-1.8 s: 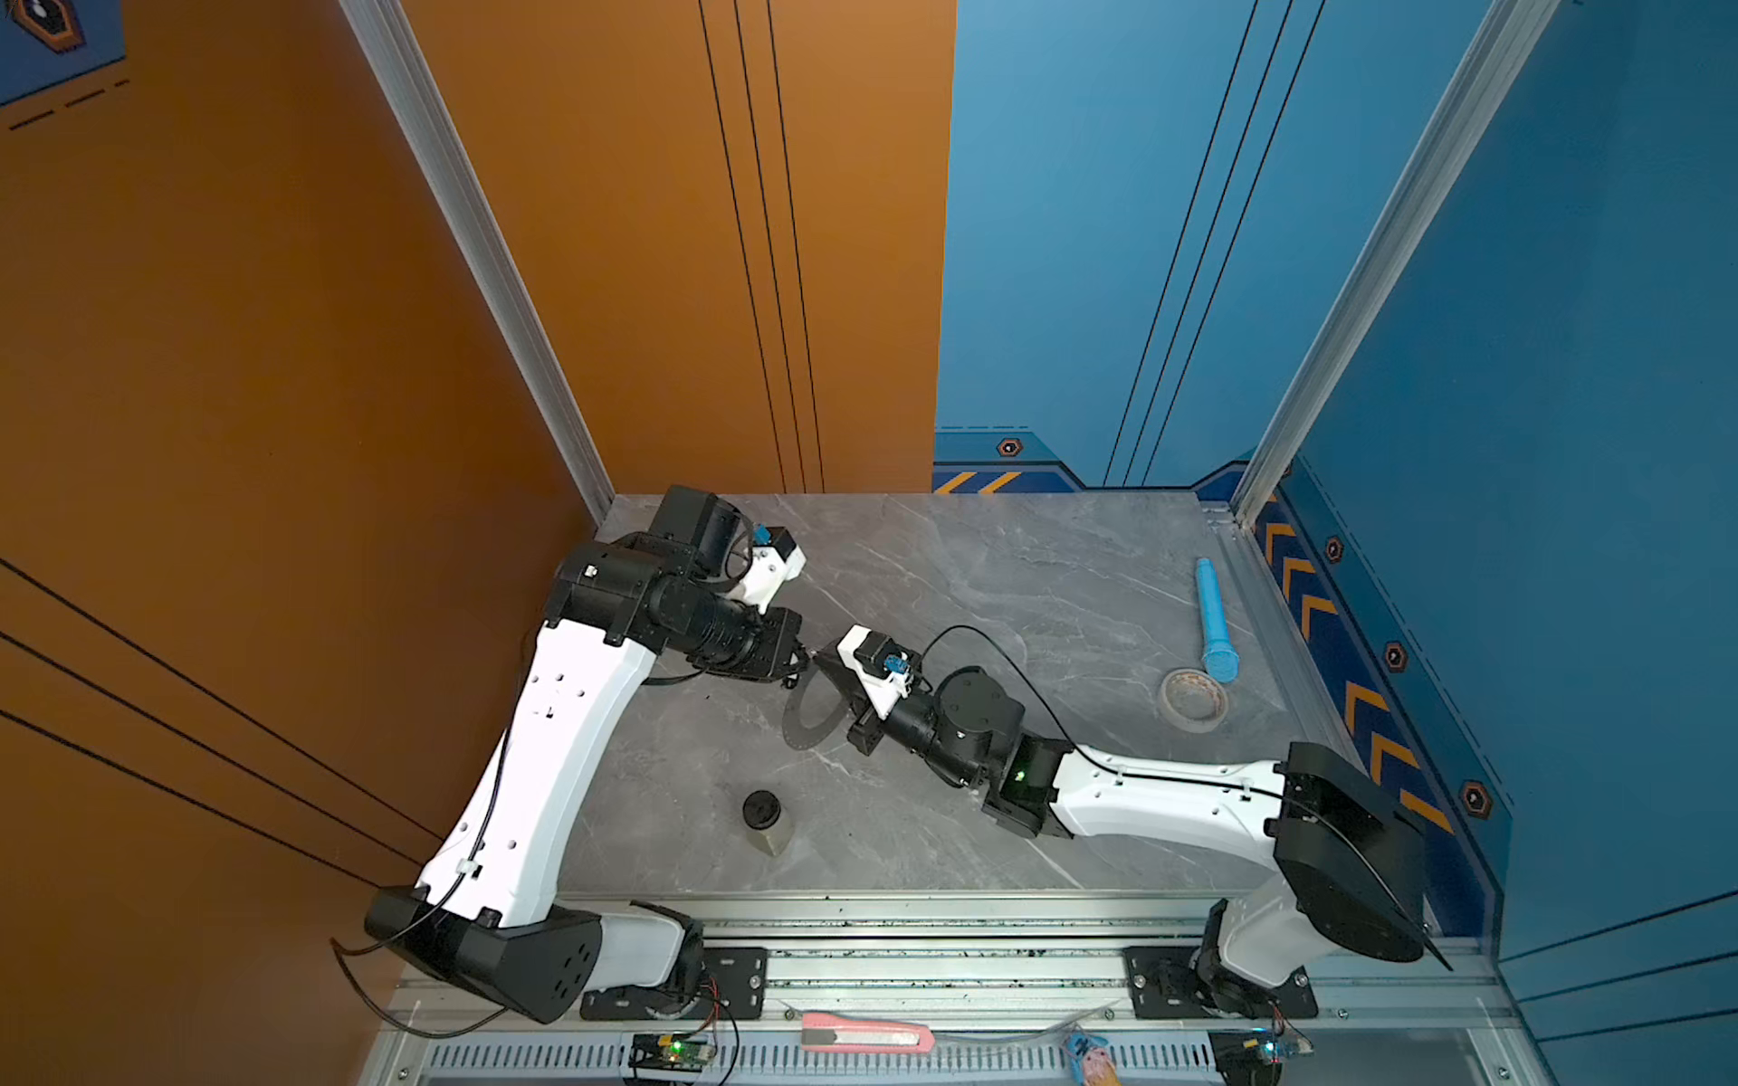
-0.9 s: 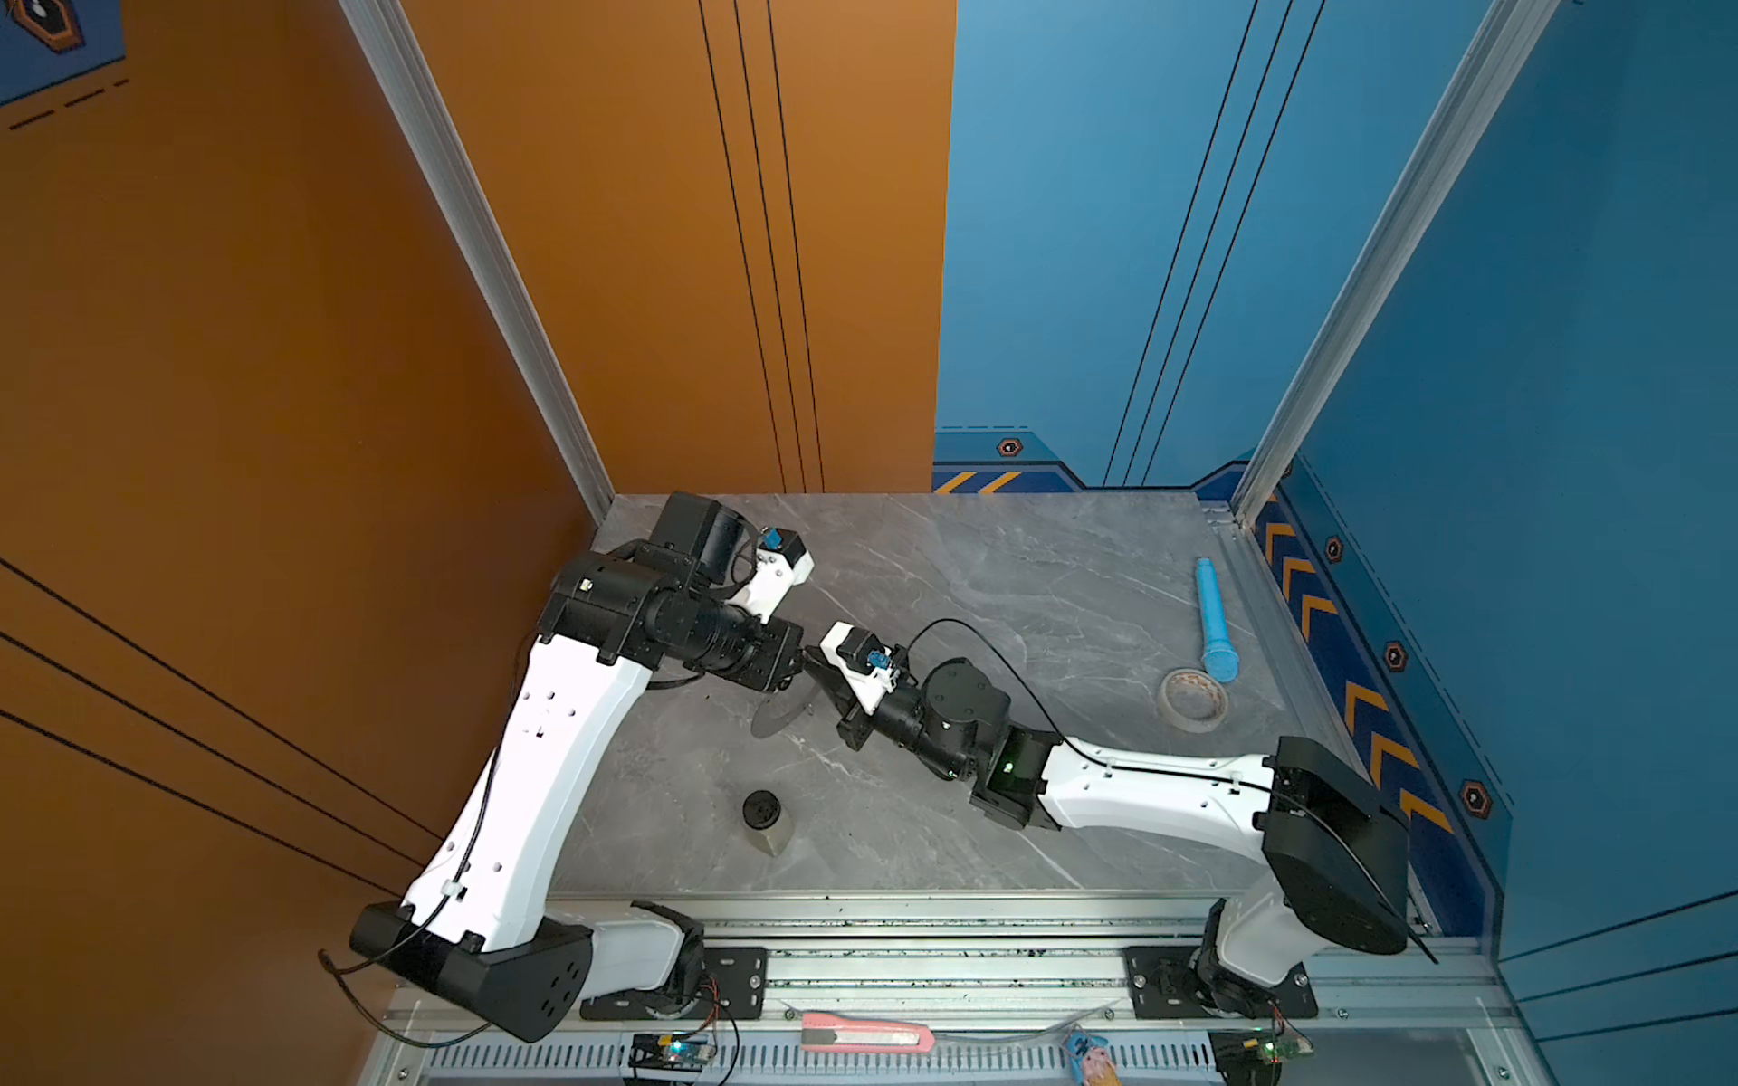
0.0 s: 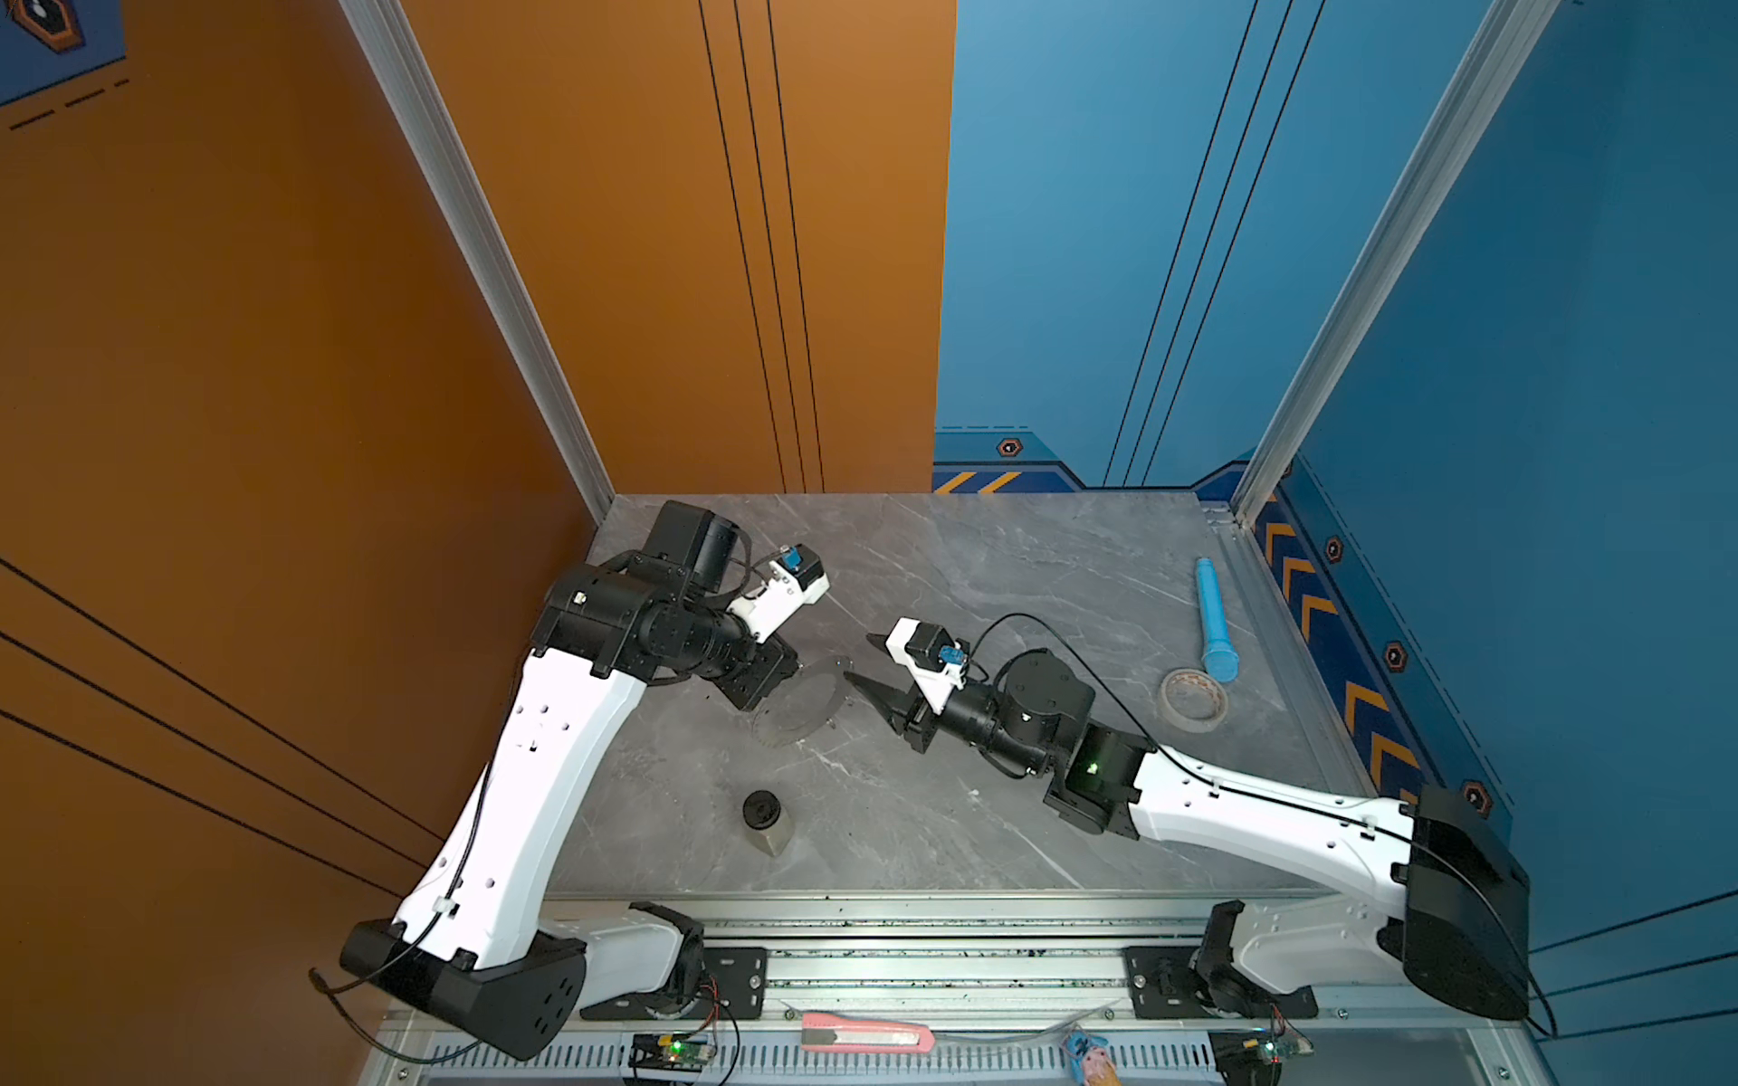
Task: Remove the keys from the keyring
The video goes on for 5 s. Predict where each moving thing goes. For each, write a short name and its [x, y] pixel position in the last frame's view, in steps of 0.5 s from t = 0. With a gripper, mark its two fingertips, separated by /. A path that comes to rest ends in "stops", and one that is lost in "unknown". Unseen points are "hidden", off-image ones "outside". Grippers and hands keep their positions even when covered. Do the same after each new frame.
large flat metal keyring: [809, 703] [807, 714] [838, 700] [837, 688] [839, 678] [839, 665] [839, 659] [836, 656] [826, 655] [829, 660] [831, 676]
robot's left gripper: [791, 668]/[792, 669] [799, 668]/[800, 671] [825, 646]/[825, 648] [831, 630]/[831, 633] [830, 630]/[830, 632] [813, 629]/[814, 632] [805, 619]/[806, 621] stops
robot's right gripper: [847, 674]/[867, 641] [880, 644]/[896, 611] [848, 663]/[853, 631] [835, 667]/[838, 641] [833, 655]/[833, 647] [837, 644]/[837, 643] [838, 628]/[838, 627] [837, 611]/[838, 611] [828, 609]/[828, 609] [814, 632]/[820, 622] [813, 636]/[818, 624]

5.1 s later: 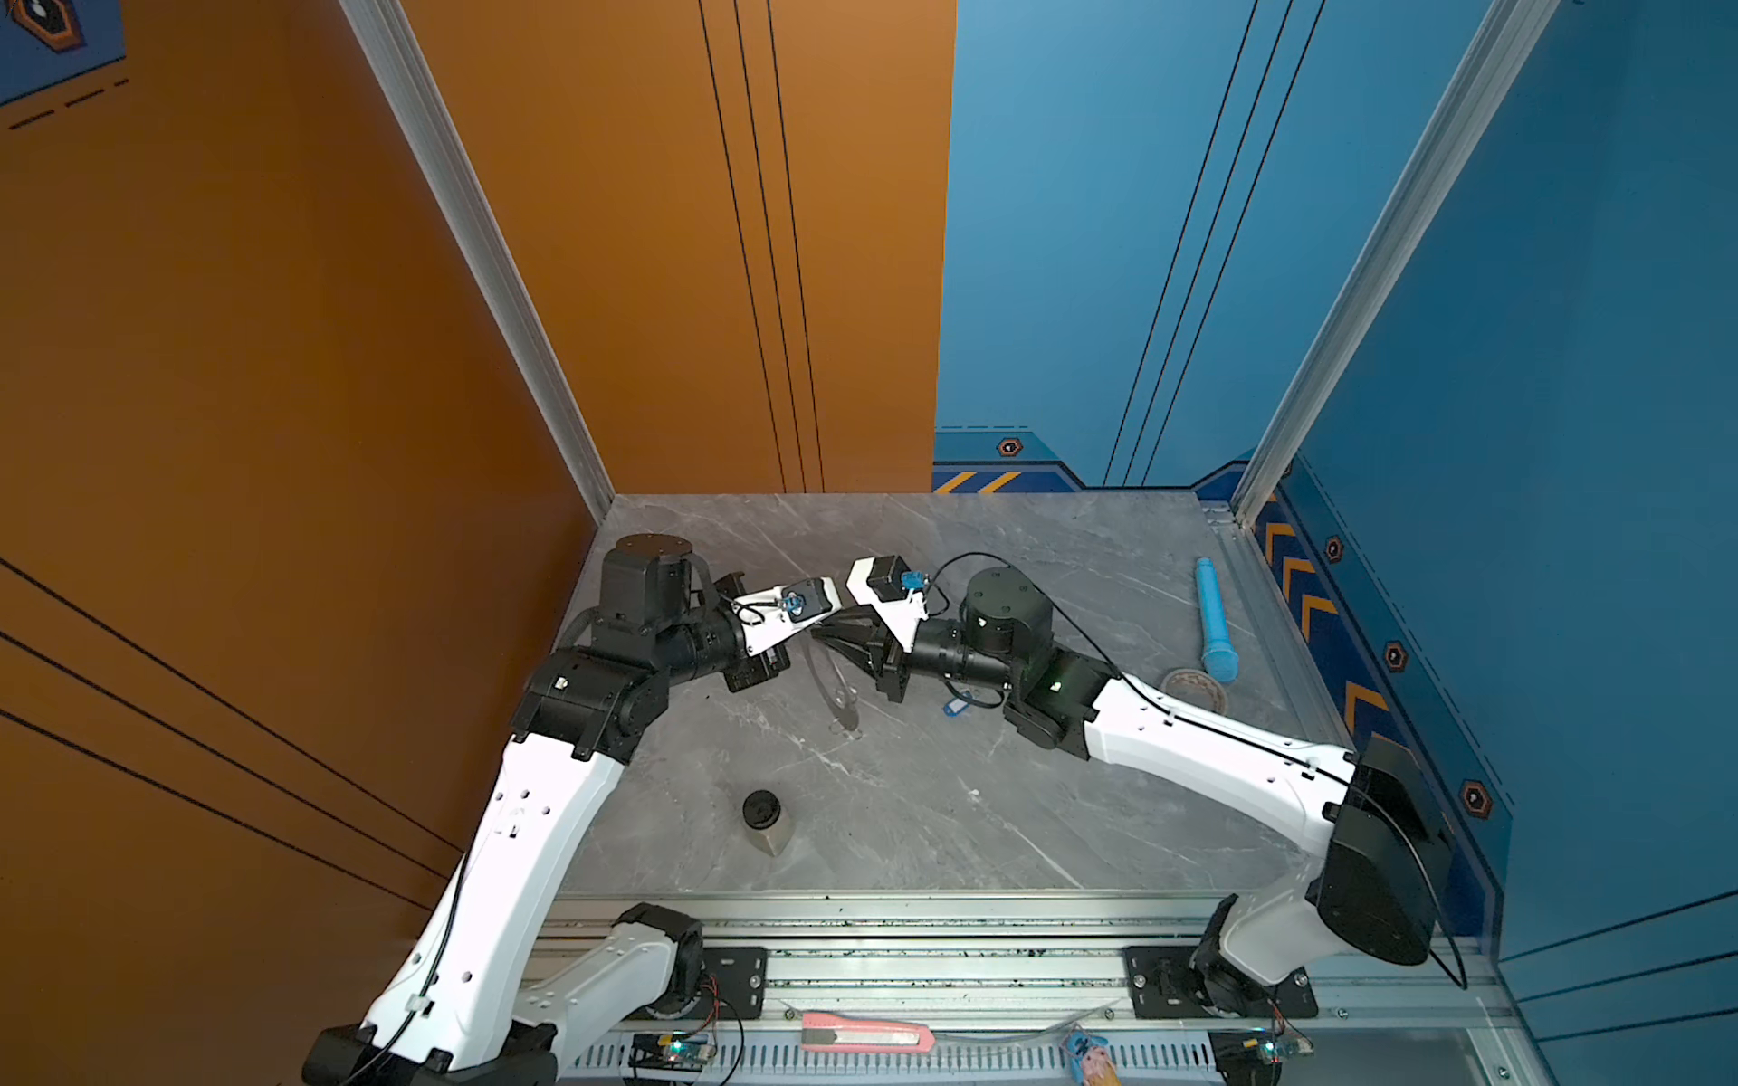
large flat metal keyring: [831, 679] [820, 662] [809, 675] [802, 678] [805, 673] [798, 673] [796, 665] [796, 653] stops
robot's right gripper: [812, 634]/[817, 623] [804, 632]/[809, 618] [802, 637]/[809, 618] [804, 639]/[809, 625] [798, 630]/[803, 619] [799, 623]/[799, 622] [801, 611]/[802, 610] [788, 587]/[789, 587] [795, 608]/[803, 598] [808, 616]/[819, 596] [806, 620]/[813, 594]

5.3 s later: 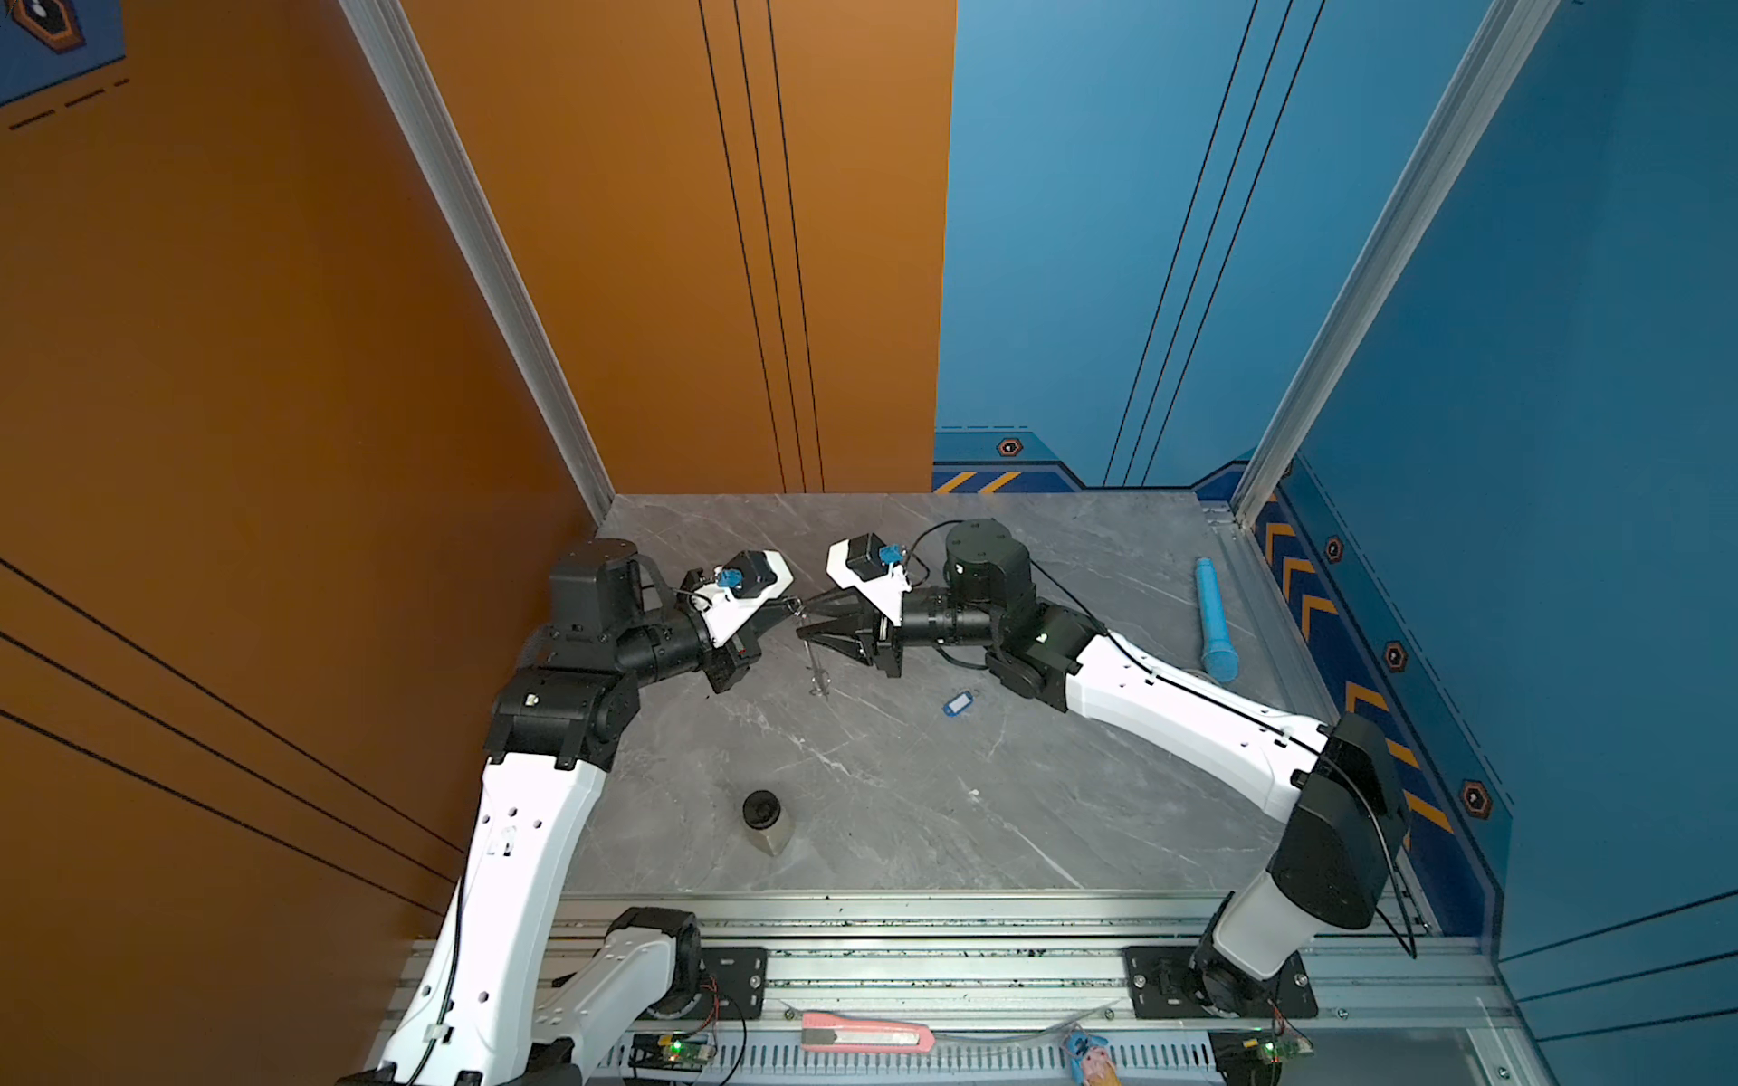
large flat metal keyring: [812, 649] [803, 656] [804, 656] [796, 645] [816, 642] [854, 645] [921, 649] [996, 622] [1002, 624] [983, 625] [942, 627]
key with black tag: [790, 605] [789, 604] [787, 600] hidden hidden hidden hidden hidden hidden hidden [929, 714]
robot's left gripper: [793, 604]/[794, 606] [792, 604]/[794, 606] [779, 600]/[780, 602] [782, 602]/[783, 604] [797, 607]/[798, 610] [769, 603]/[770, 605] [854, 662]/[856, 663] [906, 697]/[908, 698] [933, 694]/[939, 697] [907, 668]/[935, 677] [859, 644]/[897, 651]
robot's right gripper: [799, 632]/[804, 609] [805, 620]/[805, 618] [809, 606]/[809, 605] [804, 591]/[805, 590] [799, 581]/[799, 580] [821, 597]/[821, 596] [931, 594]/[932, 594] [1011, 586]/[1012, 586] [1025, 590]/[1026, 589] [1013, 591]/[1014, 590] [961, 593]/[961, 593]

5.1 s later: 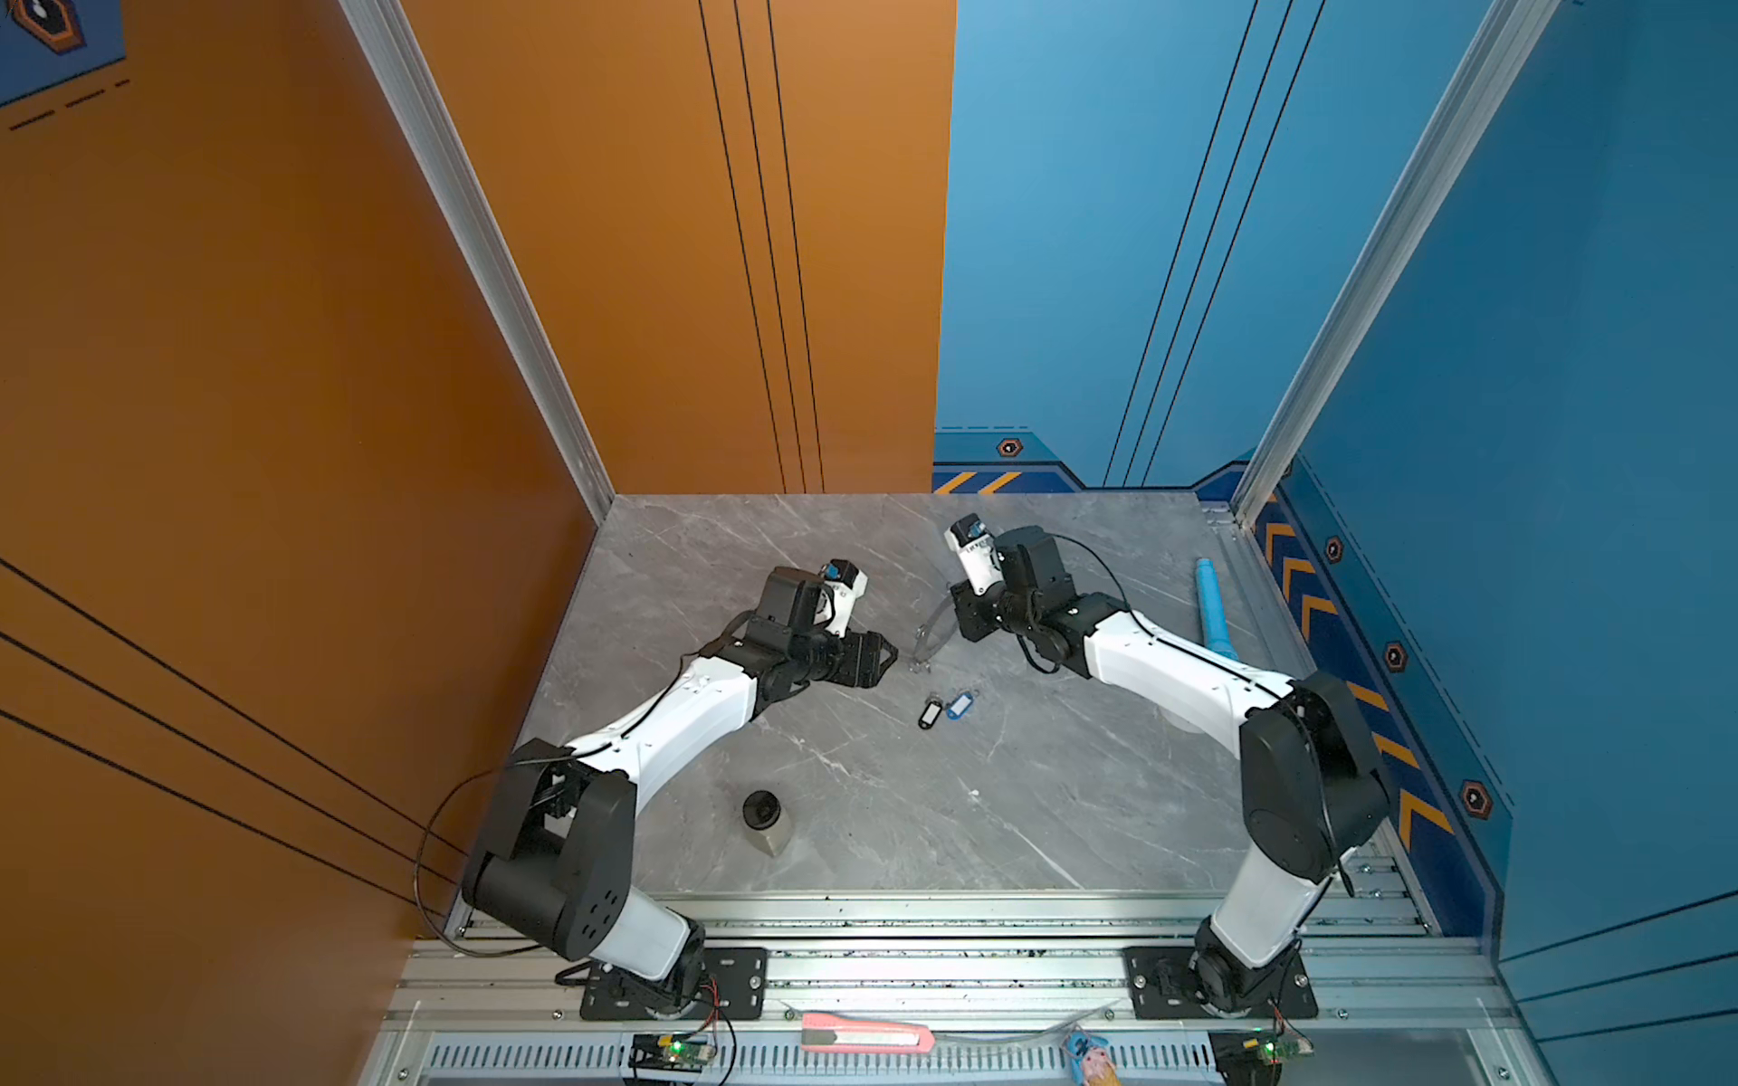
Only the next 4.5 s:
robot's left gripper: [857, 647]/[896, 654] [840, 657]/[880, 665] [821, 665]/[862, 670] [817, 674]/[861, 678] [817, 672]/[863, 676] [798, 671]/[850, 676] [698, 665]/[759, 663] [687, 663]/[749, 667] [702, 673]/[764, 677] [689, 653]/[753, 653]
robot's right gripper: [954, 591]/[955, 590] [938, 574]/[939, 573] [933, 597]/[933, 597] [941, 588]/[942, 588] [954, 594]/[956, 593] [953, 600]/[966, 595] [1012, 617]/[1050, 604] [1106, 683]/[1172, 677] [1111, 664]/[1175, 662] [1121, 649]/[1185, 651]

